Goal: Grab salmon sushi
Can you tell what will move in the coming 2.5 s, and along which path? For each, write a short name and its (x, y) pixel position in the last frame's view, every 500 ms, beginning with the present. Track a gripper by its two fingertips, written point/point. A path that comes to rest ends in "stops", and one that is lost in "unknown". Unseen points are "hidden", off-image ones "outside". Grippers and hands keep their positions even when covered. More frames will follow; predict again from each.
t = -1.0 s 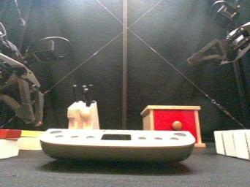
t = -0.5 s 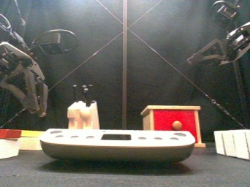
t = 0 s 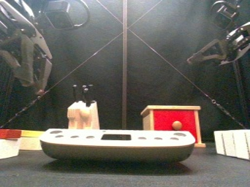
left gripper: (27, 85)/(40, 94) (0, 91)/(4, 98) outside outside outside outside

